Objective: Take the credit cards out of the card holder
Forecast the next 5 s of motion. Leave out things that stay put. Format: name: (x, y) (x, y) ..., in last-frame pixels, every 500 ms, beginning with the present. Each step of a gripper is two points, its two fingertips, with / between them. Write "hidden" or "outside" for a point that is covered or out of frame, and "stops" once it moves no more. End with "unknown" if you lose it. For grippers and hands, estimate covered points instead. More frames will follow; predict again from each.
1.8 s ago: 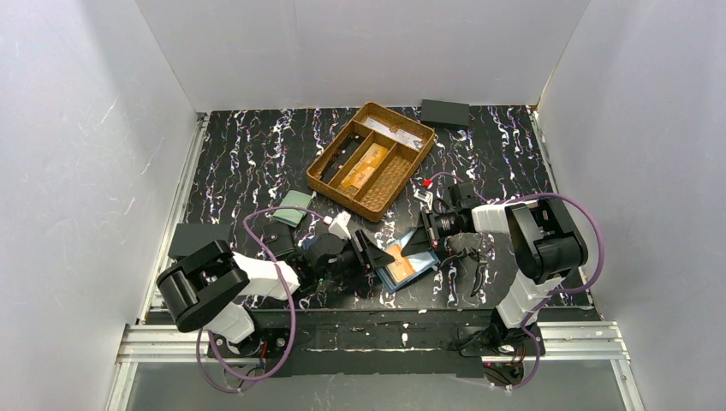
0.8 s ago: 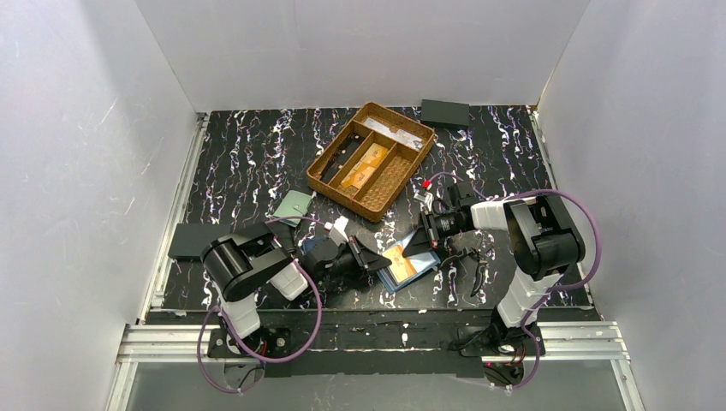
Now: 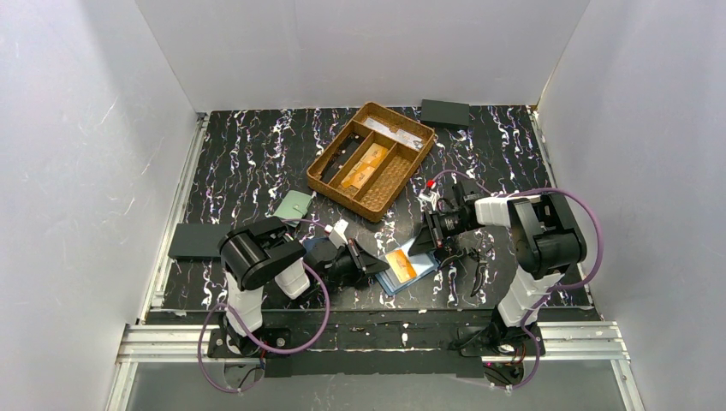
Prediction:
orange credit card: (400, 266) (400, 266) (401, 266) (402, 266) (405, 263) (417, 248) (423, 221) (395, 176) (379, 158) (371, 156) (366, 162)
robot's left gripper: (388, 266)/(389, 265) (388, 266)/(389, 266) (389, 265)/(390, 265) (389, 265)/(390, 265) (387, 266)/(387, 265) (373, 260)/(380, 257) (326, 227)/(349, 229) (312, 216)/(340, 216) (307, 220)/(335, 217) (305, 221)/(332, 217) (315, 231)/(337, 226)
robot's right gripper: (407, 253)/(408, 253) (407, 254)/(411, 254) (402, 258)/(407, 256) (403, 260)/(404, 259) (414, 252)/(414, 252) (422, 242)/(422, 242) (428, 200)/(428, 200) (392, 157)/(392, 157) (368, 155)/(368, 155) (373, 153)/(375, 154) (392, 142)/(402, 144)

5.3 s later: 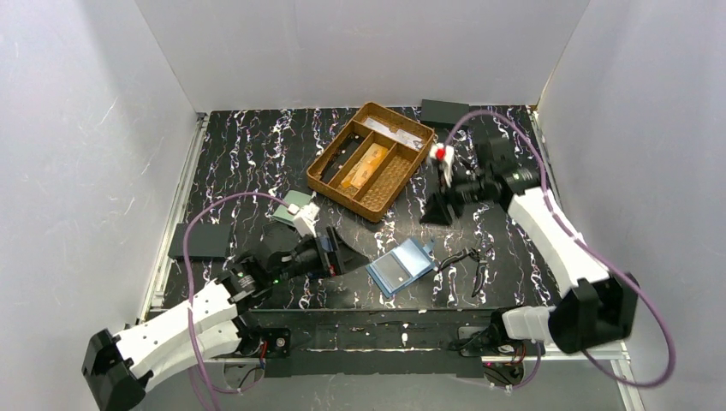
robot's left gripper: (348, 262)/(368, 259) (360, 273)/(386, 272) (362, 271)/(387, 267) (364, 272)/(389, 265) (374, 275)/(392, 270) (382, 276)/(384, 275) (384, 275)/(386, 274) (383, 276)/(388, 273) stops
robot's right gripper: (418, 220)/(423, 205) (433, 247)/(439, 227) (431, 246)/(438, 225) (429, 249)/(434, 230) (410, 256)/(411, 251) (409, 253)/(410, 250) (408, 256)/(410, 253) (409, 258)/(410, 255) stops

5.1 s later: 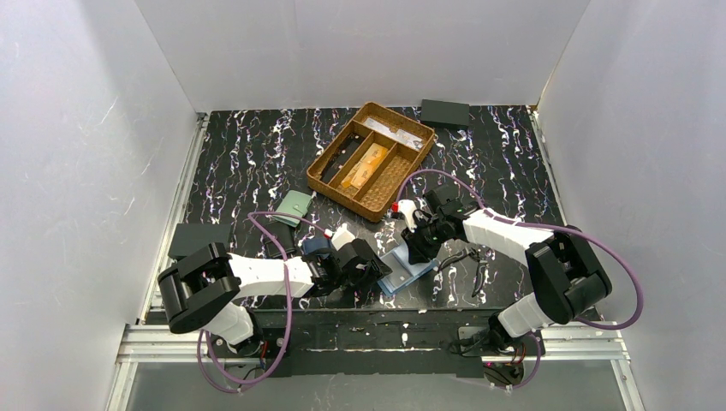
robot's left gripper: (382, 274)/(389, 270) (383, 274)/(390, 269) (384, 274)/(391, 269) (384, 273)/(391, 267) (385, 269)/(392, 264) (394, 261)/(401, 257) (397, 259)/(404, 254) (399, 261)/(406, 256) (404, 260)/(412, 255) (398, 257)/(407, 251) (380, 256)/(396, 248)

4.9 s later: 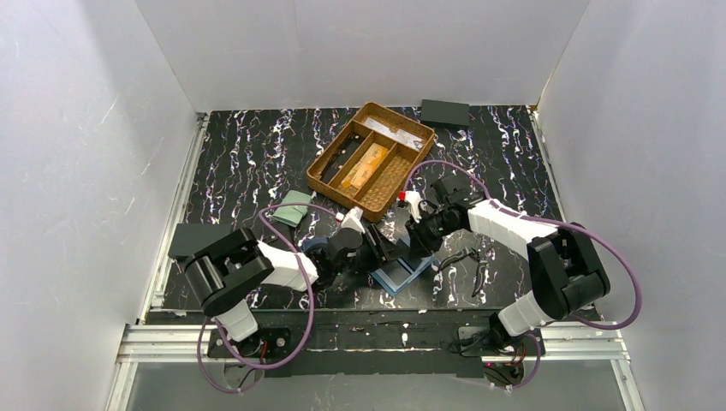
light blue card holder: (402, 267) (399, 264) (401, 252) (402, 251) (402, 252) (401, 252) (400, 251) (399, 251) (400, 255) stops
robot's left gripper: (396, 256)/(404, 251) (373, 255)/(391, 246) (381, 250)/(397, 243) (395, 254)/(406, 245) (394, 251)/(402, 242) (392, 250)/(400, 242) (395, 247)/(400, 242) (395, 244)/(396, 244) (395, 246)/(396, 246) (395, 253)/(396, 252) (395, 255)/(397, 252)
robot's right gripper: (409, 257)/(410, 255) (409, 253)/(409, 253) (406, 242)/(406, 242) (406, 244)/(406, 244) (405, 245)/(405, 245) (406, 241)/(406, 241) (405, 243)/(405, 243) (405, 243)/(405, 243) (406, 244)/(406, 244) stops

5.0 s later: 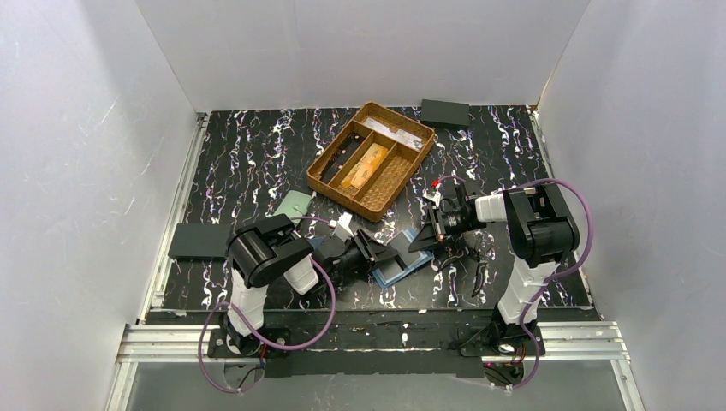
black credit card: (391, 263) (392, 263) (392, 262) (392, 262) (392, 262) (392, 262) (395, 257) (395, 255) (397, 252) (403, 263) (411, 269)
robot's left gripper: (395, 255)/(398, 251) (398, 251)/(399, 249) (397, 253)/(399, 251) (397, 253)/(399, 251) (399, 251)/(399, 251) (398, 252)/(398, 251) (393, 255)/(394, 255) (391, 258)/(391, 258) (392, 254)/(393, 254) (400, 267)/(401, 268) (406, 269)/(407, 270)
robot's right gripper: (408, 248)/(408, 248) (409, 248)/(409, 248) (409, 246)/(409, 246) (409, 245)/(409, 245) (409, 248)/(409, 248) (410, 248)/(410, 248) (415, 245)/(415, 245) (419, 241)/(423, 241) (429, 243)/(432, 228) (428, 280)/(417, 256) (416, 266)/(416, 266)

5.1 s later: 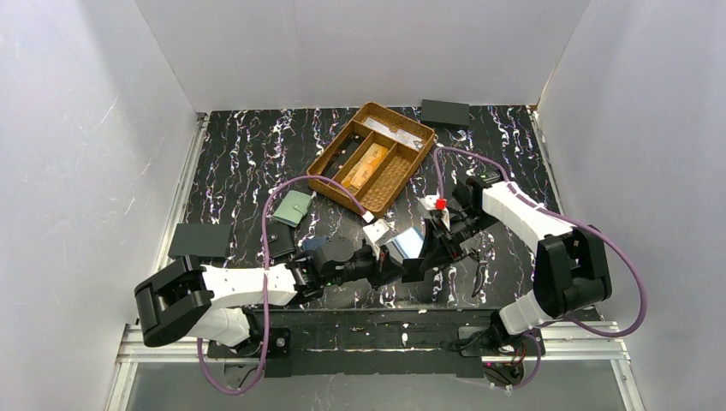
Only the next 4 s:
black credit card: (413, 270) (422, 253) (421, 238) (417, 237) (416, 251) (416, 251) (413, 252) (393, 256) (384, 257)
robot's left gripper: (405, 268)/(406, 269) (365, 253)/(387, 261) (376, 253)/(383, 244) (402, 251)/(404, 239) (405, 246)/(405, 239) (405, 245)/(405, 243) (403, 245)/(404, 245) (372, 251)/(372, 252) (370, 252)/(371, 253)
robot's right gripper: (418, 269)/(416, 266) (423, 248)/(423, 248) (428, 222)/(428, 222) (423, 246)/(423, 246) (422, 256)/(422, 256) (421, 256)/(421, 256) (424, 264)/(418, 255) (422, 266)/(416, 230) (400, 268)/(400, 245)

